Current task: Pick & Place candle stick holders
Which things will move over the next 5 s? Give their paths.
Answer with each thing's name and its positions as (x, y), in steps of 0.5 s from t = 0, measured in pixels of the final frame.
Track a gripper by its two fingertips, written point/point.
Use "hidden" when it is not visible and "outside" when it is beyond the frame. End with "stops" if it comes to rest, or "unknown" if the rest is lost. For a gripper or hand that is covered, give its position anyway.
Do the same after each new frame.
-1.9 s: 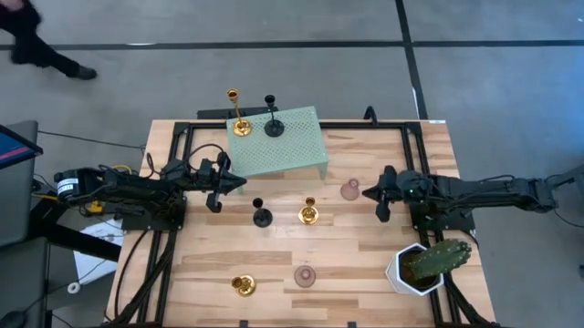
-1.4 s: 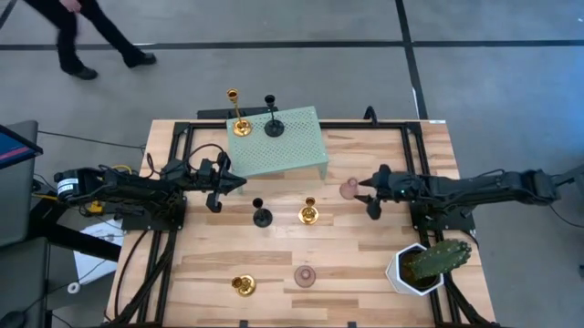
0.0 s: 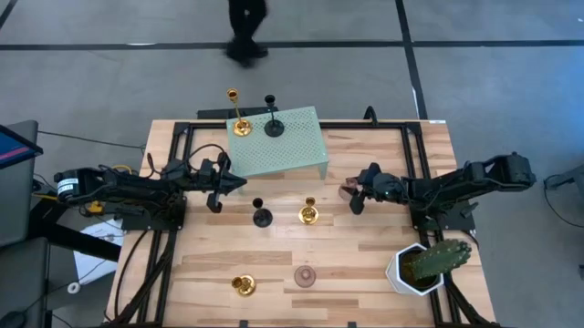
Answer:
pink glass candle holder: (349, 190) (347, 189) (343, 175) (339, 161) (333, 148) (320, 137) (306, 126) (301, 122) stops
robot's right gripper: (341, 187)/(345, 181) (338, 184)/(341, 179) (334, 177)/(337, 171) (330, 162)/(333, 155) (320, 149)/(323, 143) (298, 134)/(300, 127) (293, 122)/(296, 116) (293, 119)/(297, 112) (298, 119)/(303, 108) (322, 132)/(326, 121) (328, 180)/(328, 179)

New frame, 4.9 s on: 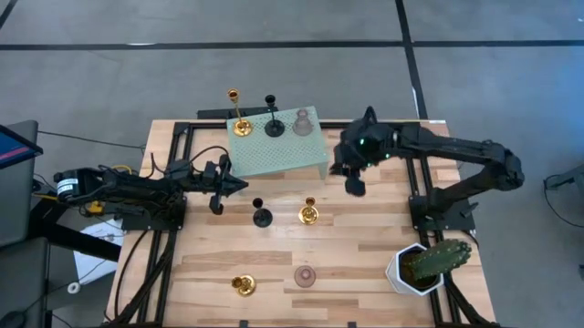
robot's left gripper: (249, 186)/(249, 186) (248, 196)/(248, 196) (243, 206)/(243, 206) (243, 222)/(243, 222) (231, 243)/(231, 244) (229, 247)/(229, 247) (226, 264)/(225, 264) (225, 271)/(223, 273) (238, 278)/(232, 286) (242, 281)/(237, 288) (247, 288)/(243, 293)
robot's right gripper: (330, 174)/(330, 171) (323, 190)/(323, 190) (326, 192)/(326, 192) (327, 197)/(327, 197) (324, 197)/(324, 197) (323, 197)/(323, 197) (321, 192)/(321, 192) (313, 198)/(313, 198) (312, 195)/(312, 195) (322, 188)/(322, 188) (327, 190)/(327, 190)

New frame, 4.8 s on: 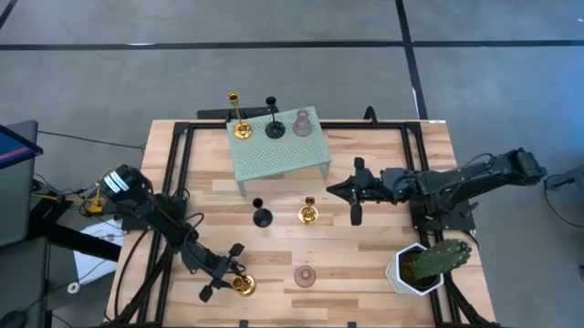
gold candlestick holder: (244, 285) (242, 276) (241, 268) (238, 233) (241, 183) (247, 156) (254, 143) (259, 136) stops
robot's left gripper: (246, 285)/(241, 292) (247, 288)/(247, 289) (248, 277)/(248, 278) (243, 230)/(242, 231) (243, 179)/(243, 180) (251, 139)/(252, 139) (263, 131)/(263, 132) stops
robot's right gripper: (326, 189)/(326, 189) (327, 191)/(327, 191) (329, 193)/(329, 193) (331, 191)/(331, 191) (340, 182)/(340, 182) stops

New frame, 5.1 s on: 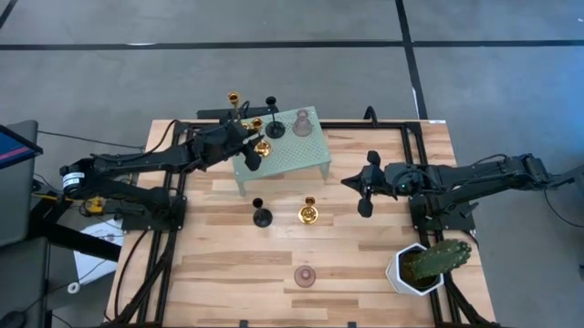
gold candlestick holder: (308, 212) (308, 212) (308, 212) (308, 212) (308, 212) (308, 212) (308, 213) (303, 211) (295, 207) stops
robot's left gripper: (260, 130)/(264, 135) (251, 134)/(257, 142) (252, 184)/(251, 190) (247, 217)/(247, 217) (242, 227)/(242, 227) (242, 226)/(242, 227) (242, 226)/(242, 227) (253, 220)/(253, 222) (271, 200)/(271, 212) (286, 195)/(286, 203) (291, 193)/(291, 200)
robot's right gripper: (341, 182)/(341, 182) (341, 182)/(341, 182) (341, 193)/(341, 193) (325, 212)/(325, 212) (313, 216)/(314, 213) (304, 218)/(307, 206) (305, 211)/(305, 211) (300, 209)/(300, 209) (289, 205)/(289, 205) stops

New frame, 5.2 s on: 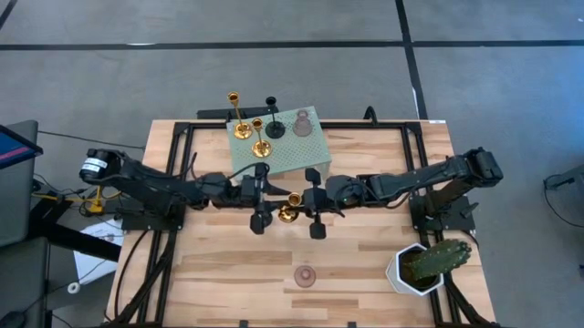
gold candlestick holder: (290, 209) (293, 212) (290, 210) (288, 207) (287, 209) (287, 210) (285, 210) (286, 212) (287, 212) (278, 203) (263, 187)
robot's left gripper: (291, 196)/(291, 203) (292, 203)/(291, 210) (292, 203)/(291, 210) (293, 199)/(292, 206) (293, 198)/(292, 205) (293, 196)/(292, 208) (293, 195)/(291, 207) (298, 199)/(297, 208) (301, 203)/(301, 205) (295, 200)/(295, 203) (270, 179)/(270, 181)
robot's right gripper: (286, 205)/(286, 205) (289, 210)/(289, 210) (290, 207)/(290, 207) (285, 207)/(285, 207) (285, 212)/(285, 212) (285, 211)/(285, 211) (283, 211)/(283, 211) (282, 209)/(282, 209) (283, 211)/(283, 211) (287, 211)/(287, 208) (304, 198)/(304, 197)

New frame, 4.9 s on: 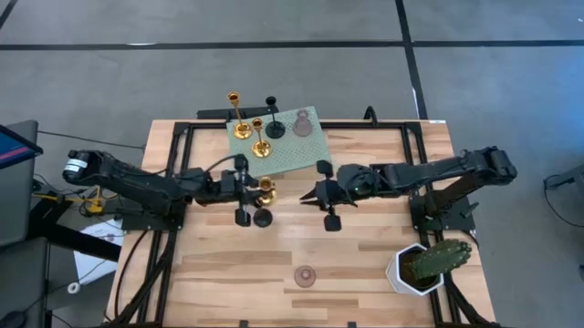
gold candlestick holder: (266, 192) (253, 168) (249, 157) (245, 153) stops
robot's left gripper: (275, 185)/(275, 187) (260, 156)/(261, 158) (256, 140)/(257, 141) (251, 138)/(252, 140) (250, 138)/(251, 140) (248, 137)/(255, 145) (242, 136)/(249, 145) (240, 150)/(245, 160) (241, 183)/(242, 191) (244, 218)/(243, 223) (251, 215)/(251, 217)
robot's right gripper: (300, 204)/(300, 201) (315, 192)/(315, 192) (325, 196)/(325, 196) stops

